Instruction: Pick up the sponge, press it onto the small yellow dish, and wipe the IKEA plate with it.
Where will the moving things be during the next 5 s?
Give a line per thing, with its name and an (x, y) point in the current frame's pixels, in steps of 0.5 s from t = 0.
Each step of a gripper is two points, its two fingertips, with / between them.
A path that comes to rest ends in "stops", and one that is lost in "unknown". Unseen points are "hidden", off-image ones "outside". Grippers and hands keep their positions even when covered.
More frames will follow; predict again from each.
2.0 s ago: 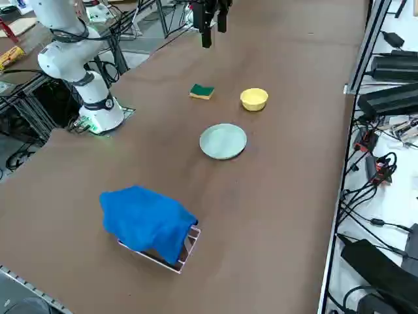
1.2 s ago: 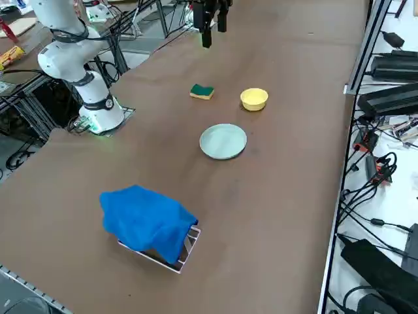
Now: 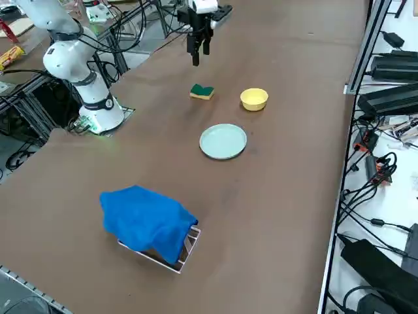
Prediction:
gripper: (196, 65)/(207, 54) (202, 75)/(213, 64) (206, 81)/(216, 71) (203, 87)/(212, 77) (201, 91)/(209, 82) (200, 94)/(208, 84) (198, 95)/(206, 86) (198, 97)/(206, 88) (200, 97)/(205, 91) (202, 96)/(205, 92) (205, 90)/(208, 86)

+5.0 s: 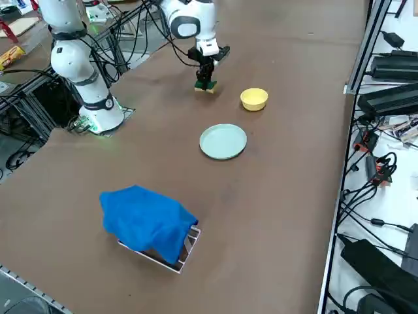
green and yellow sponge: (206, 86) (216, 82) (226, 78) (236, 74) (241, 80) (244, 85) (246, 90) (248, 92) (250, 95) (252, 97) (252, 98)
gripper: (205, 90)/(208, 86) (211, 79)/(214, 76) (226, 71)/(229, 67) (236, 78)/(239, 74) (241, 85)/(243, 80) (242, 91)/(243, 86) (245, 94)/(246, 89) (249, 97)/(250, 92) (250, 100)/(251, 95) (251, 102)/(252, 97) (251, 103)/(252, 98)

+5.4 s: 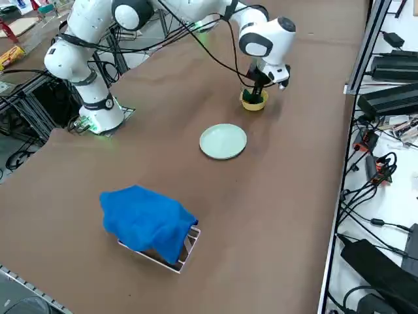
green and yellow sponge: (253, 98) (253, 98) (253, 98) (253, 97) (252, 95) (248, 91) (243, 92) (233, 108) (222, 124) (217, 134) (216, 140)
gripper: (251, 104)/(252, 98) (251, 104)/(252, 99) (251, 104)/(252, 99) (251, 104)/(252, 99) (255, 94)/(256, 89) (252, 81)/(253, 76) (242, 100)/(244, 95) (226, 129)/(228, 124) (218, 136)/(220, 130) (217, 138)/(219, 132) (216, 143)/(219, 137)

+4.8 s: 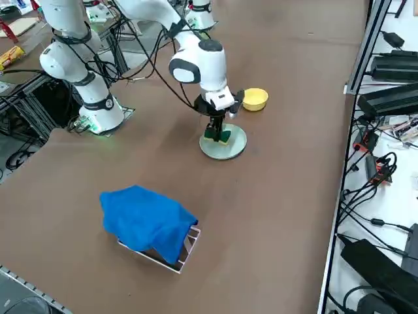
green and yellow sponge: (217, 136) (214, 143) (215, 145) (222, 143) (230, 141) (232, 137) (229, 133) (224, 134) (217, 140) (214, 143) (222, 141)
gripper: (217, 140)/(219, 134) (214, 147)/(216, 141) (213, 154)/(216, 148) (224, 156)/(226, 149) (232, 148)/(234, 142) (234, 143)/(236, 137) (232, 139)/(233, 133) (222, 136)/(224, 130) (214, 143)/(216, 137) (214, 150)/(215, 144) (225, 153)/(226, 146)

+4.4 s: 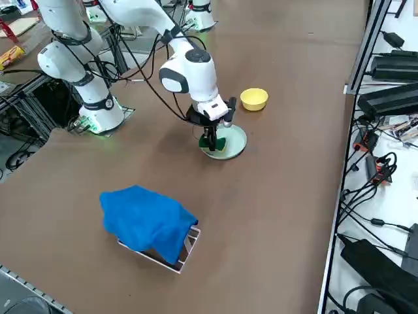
green and yellow sponge: (212, 144) (220, 141) (228, 139) (230, 137) (225, 135) (221, 133) (214, 144) (221, 141) (228, 139) (231, 132) (227, 113)
gripper: (212, 149)/(214, 143) (221, 153)/(223, 147) (230, 147)/(231, 141) (233, 139)/(234, 134) (230, 138)/(231, 132) (221, 139)/(223, 133) (214, 149)/(215, 143) (217, 153)/(218, 147) (229, 149)/(230, 143) (233, 141)/(234, 135) (230, 127)/(232, 121)

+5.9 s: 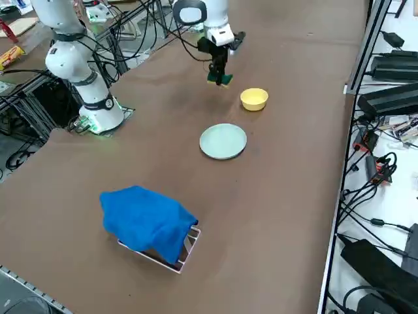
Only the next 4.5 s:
green and yellow sponge: (219, 79) (214, 84) (209, 89) (206, 91) stops
gripper: (219, 84)/(222, 79) (212, 84)/(215, 80) (208, 91)/(211, 87) (205, 95)/(208, 91) (204, 96)/(209, 87) (204, 96)/(210, 85) (209, 90)/(216, 78) (218, 73)/(226, 61) (227, 52)/(238, 40) (230, 49)/(244, 36)

